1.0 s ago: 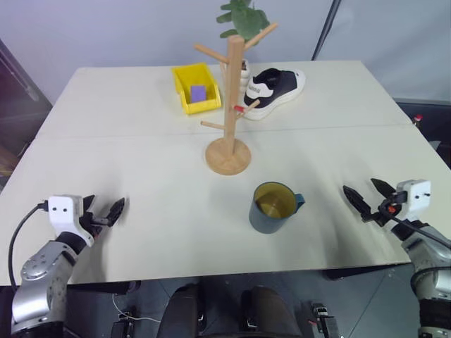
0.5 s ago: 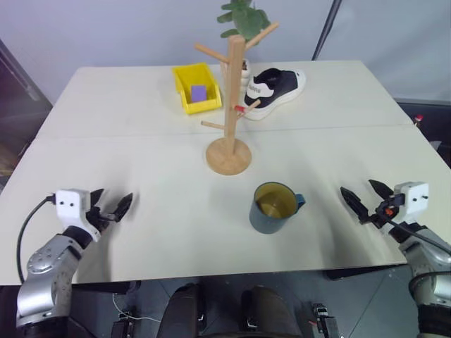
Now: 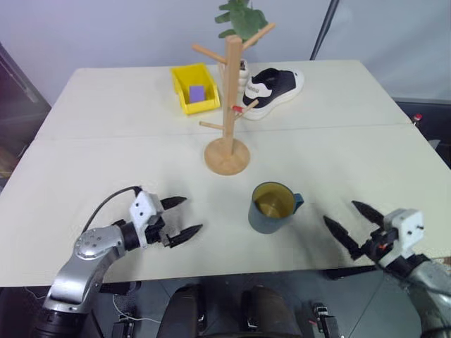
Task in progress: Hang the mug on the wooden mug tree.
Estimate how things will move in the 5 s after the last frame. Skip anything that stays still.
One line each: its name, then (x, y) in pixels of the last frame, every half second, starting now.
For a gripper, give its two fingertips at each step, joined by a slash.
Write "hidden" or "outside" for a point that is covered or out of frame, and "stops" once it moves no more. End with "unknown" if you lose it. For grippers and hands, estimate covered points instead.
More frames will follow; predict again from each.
blue mug with yellow interior: (273, 207) (273, 206) (266, 204) (263, 206) (263, 197) (260, 170) (254, 140) (244, 137) (239, 132) stops
left gripper: (187, 199)/(203, 225) (204, 198)/(215, 230) (204, 199)/(216, 232) (201, 196)/(214, 228) (195, 189)/(208, 220) (181, 175)/(197, 203) (180, 150)/(198, 181) (176, 137)/(196, 168) (177, 134)/(197, 165) (177, 127)/(198, 158) (166, 130)/(189, 156)
right gripper: (323, 215)/(352, 201) (292, 211)/(319, 195) (284, 205)/(309, 187) (281, 201)/(296, 189) (282, 182)/(286, 179) (280, 149)/(283, 145) (268, 112)/(271, 108) (254, 109)/(257, 106) (248, 105)/(251, 101) (250, 112)/(255, 105) (281, 119)/(297, 100)

